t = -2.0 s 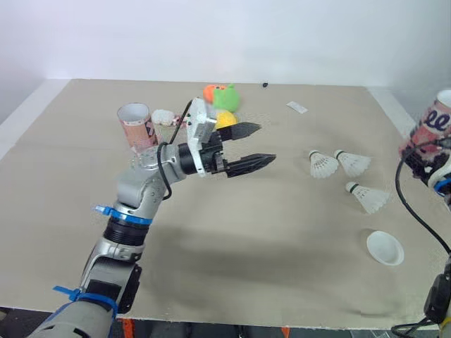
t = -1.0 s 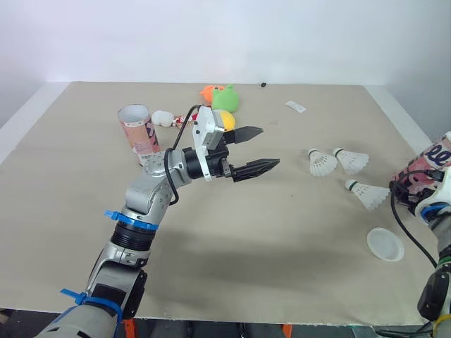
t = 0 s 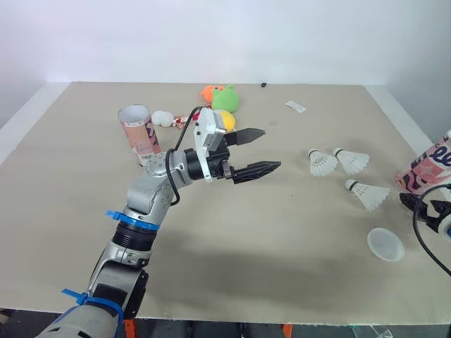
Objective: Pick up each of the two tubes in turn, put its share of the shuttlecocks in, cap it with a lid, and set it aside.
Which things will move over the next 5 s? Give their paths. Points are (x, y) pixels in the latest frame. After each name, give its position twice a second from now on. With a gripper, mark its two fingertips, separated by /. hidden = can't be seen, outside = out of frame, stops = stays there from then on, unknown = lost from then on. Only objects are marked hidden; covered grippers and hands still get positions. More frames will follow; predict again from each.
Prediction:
pink tube with navy script lettering: (428, 165) (419, 156) (428, 166) (428, 166) (429, 168) (430, 168) (429, 167) (428, 166) (429, 168) stops
pink tube with cross pattern: (140, 136) (133, 139) (142, 133) (142, 133) (145, 130) (151, 133) (162, 142) (174, 151) (181, 175) (189, 192) (193, 195)
white shuttlecock: (322, 163) (311, 160) (322, 163) (322, 163) (324, 164) (324, 164) (323, 163) (322, 163) (324, 164) stops
white shuttlecock: (368, 194) (357, 189) (368, 194) (368, 194) (369, 195) (369, 196) (369, 195) (368, 195) hidden hidden (373, 196)
white shuttlecock: (351, 161) (340, 157) (351, 161) (351, 161) (352, 162) (353, 162) (352, 162) (351, 161) (353, 163) (356, 164) (357, 164)
round white plastic lid: (385, 244) (375, 236) hidden (385, 244) hidden hidden hidden (385, 244) hidden (389, 244) hidden
left gripper: (266, 132)/(281, 163) (216, 165)/(232, 190) (120, 176)/(150, 182) (125, 168)/(154, 173) (133, 154)/(161, 158) (142, 148)/(167, 154) (152, 153)/(174, 165) (162, 158)/(180, 177) (168, 177)/(178, 201) (177, 191)/(181, 216) (179, 193)/(183, 218)
right gripper: (400, 194)/(431, 201) (389, 190)/(414, 180) (244, 170)/(261, 149) (228, 175)/(247, 154) (227, 177)/(247, 154) (231, 180)/(251, 157) (242, 186)/(261, 161) (253, 191)/(271, 165) (268, 202)/(287, 175) (298, 195)/(325, 178) (299, 179)/(327, 166)

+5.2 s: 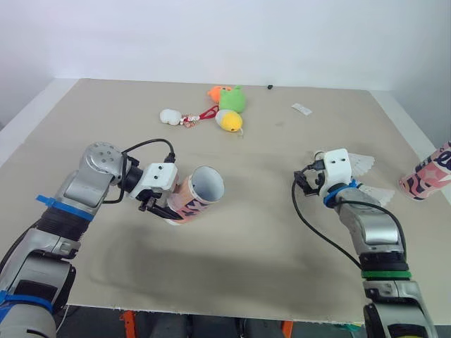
white shuttlecock: (327, 165) hidden (267, 148) (219, 179) hidden hidden hidden hidden hidden hidden hidden
white shuttlecock: (373, 196) (371, 194) (371, 194) hidden (376, 197) hidden (374, 196) (368, 194) (319, 186) (243, 180) (214, 190)
right gripper: (295, 173)/(323, 161) (310, 156)/(321, 154) (254, 155)/(260, 151) (211, 194)/(217, 189) (238, 192)/(235, 169) (311, 202)/(320, 186) (360, 211)/(374, 202) (357, 203)/(369, 199) (309, 194)/(313, 190) (245, 196)/(244, 183) (231, 212)/(219, 180)

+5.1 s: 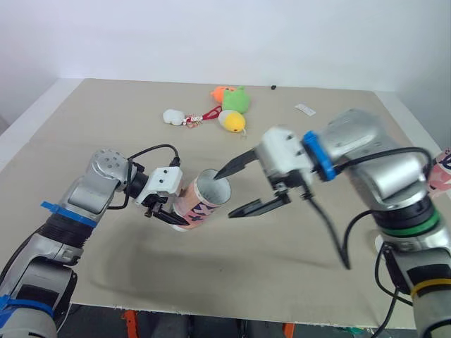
pink tube with cross pattern: (201, 199) (200, 200) (200, 200) (199, 201) (199, 201) (200, 201) (200, 200) (199, 200) (194, 201) (203, 199) (222, 194)
white shuttlecock: hidden hidden (358, 164) (332, 159) (277, 155) (231, 174) (209, 190) (209, 190) hidden hidden (230, 180)
left gripper: (186, 199)/(190, 224) (185, 200)/(188, 225) (185, 200)/(188, 225) (185, 200)/(188, 226) (185, 201)/(188, 226) (185, 200)/(189, 225) (185, 200)/(189, 225) (185, 199)/(189, 225) (183, 199)/(187, 224) (195, 197)/(199, 223) (215, 195)/(220, 221)
right gripper: (228, 215)/(214, 179) (315, 182)/(329, 162) (342, 178)/(361, 167) (321, 167)/(328, 160) (275, 169)/(278, 166) (236, 189)/(237, 180) (221, 201)/(214, 181) (210, 187)/(209, 183) (196, 197)/(195, 194) (218, 187)/(216, 183) (261, 163)/(260, 159)

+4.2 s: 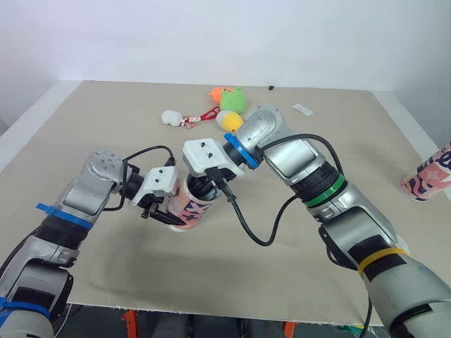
pink tube with cross pattern: (192, 201) (211, 197) (229, 192) (252, 213) (254, 215) (251, 211) (252, 212) (249, 211) stops
white shuttlecock: hidden hidden (230, 180) (254, 201) (256, 204) (254, 200) (255, 202) (252, 201) (253, 203) hidden (249, 204)
round white plastic lid: (393, 247) (395, 249) (397, 250) (393, 244) (391, 242) (392, 245) (334, 212) (273, 200) (242, 184) (254, 198) (246, 185)
left gripper: (183, 199)/(186, 224) (203, 196)/(207, 222) (223, 194)/(228, 220) (247, 214)/(254, 242) (247, 215)/(252, 242) (245, 211)/(251, 238) (245, 211)/(250, 238) (242, 211)/(247, 237) stops
right gripper: (192, 201)/(190, 197) (235, 177)/(234, 173) (278, 154)/(278, 149) (371, 216)/(373, 199) (391, 233)/(396, 215) (389, 235)/(393, 228) (329, 198)/(330, 193) (263, 183)/(261, 177) (231, 171)/(228, 167) (243, 185)/(240, 181) (233, 170)/(230, 165)

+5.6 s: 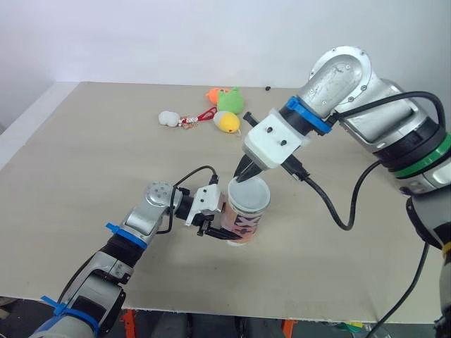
pink tube with cross pattern: (245, 213) (245, 214) (245, 214) (244, 214) (243, 213) (243, 213) (243, 214) (242, 214) (241, 215) (238, 216) (235, 216)
round white plastic lid: (249, 193) (252, 197) (252, 199) (250, 197) (248, 196) (248, 197) (247, 198) (245, 199) (244, 201) (242, 202) (239, 202)
left gripper: (238, 211)/(242, 238) (239, 212)/(243, 239) (239, 213)/(243, 239) (238, 212)/(242, 239) (237, 211)/(241, 238) (237, 211)/(241, 238) (238, 212)/(239, 240) (238, 213)/(236, 243) (238, 214)/(233, 246) (225, 206)/(221, 240) (204, 193)/(203, 228)
right gripper: (237, 182)/(234, 177) (240, 185)/(236, 181) (243, 187)/(235, 177) (246, 184)/(228, 160) (258, 182)/(250, 170) (243, 193)/(240, 189) (244, 200)/(241, 191) (261, 202)/(258, 185) (278, 204)/(274, 179) (270, 215)/(269, 185) (245, 232)/(249, 200)

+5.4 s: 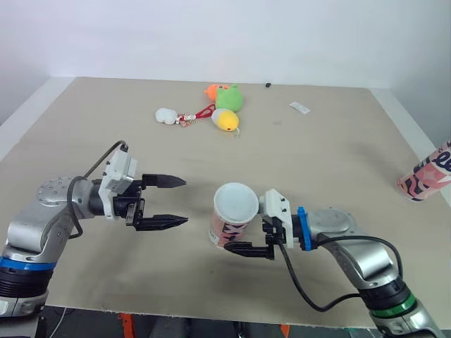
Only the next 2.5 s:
pink tube with cross pattern: (233, 216) (226, 213) (286, 168) (364, 158) (376, 158) (372, 157)
round white plastic lid: (236, 202) (227, 196) (293, 146) (378, 136) (394, 136) (389, 136)
left gripper: (187, 183)/(188, 219) (187, 180)/(190, 217) (218, 156)/(225, 189) (239, 144)/(249, 174) (239, 144)/(250, 172) (217, 162)/(228, 188)
right gripper: (224, 246)/(233, 212) (214, 238)/(222, 211) (264, 187)/(280, 168) (337, 171)/(361, 160) (343, 172)/(378, 162) (344, 200)/(373, 193)

